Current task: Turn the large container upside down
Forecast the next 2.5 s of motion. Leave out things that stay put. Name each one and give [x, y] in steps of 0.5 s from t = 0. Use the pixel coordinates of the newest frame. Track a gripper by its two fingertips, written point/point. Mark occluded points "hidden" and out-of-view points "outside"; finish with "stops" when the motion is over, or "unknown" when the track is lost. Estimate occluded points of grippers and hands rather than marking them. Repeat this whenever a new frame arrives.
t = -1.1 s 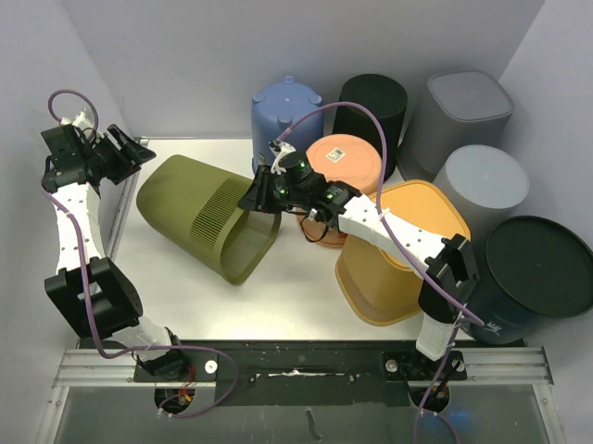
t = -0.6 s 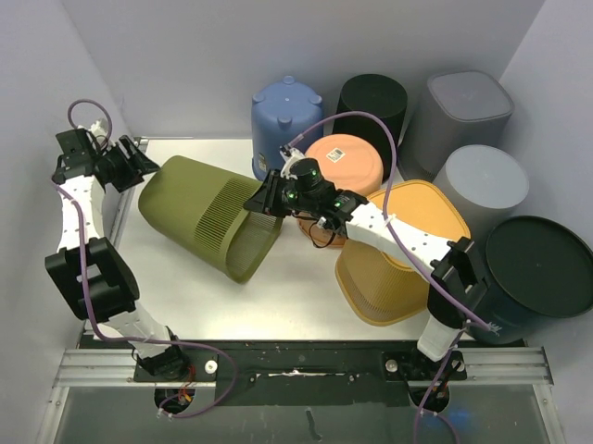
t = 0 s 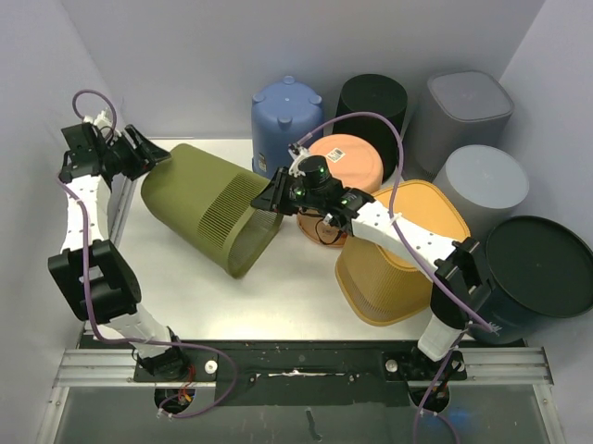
olive green bin: [210, 208] [215, 178] [221, 171] [204, 196] [195, 215] [195, 215]
robot's left gripper: [160, 162]/[170, 153] [179, 119]/[186, 114] [211, 146]/[214, 141] [218, 146]/[224, 143] [210, 132]/[231, 131] [197, 146]/[224, 140]
robot's right gripper: [252, 205]/[255, 205] [250, 225]/[252, 226] [241, 227]/[250, 230] [234, 227]/[253, 230] [259, 170]/[291, 165] [411, 165]/[451, 179]

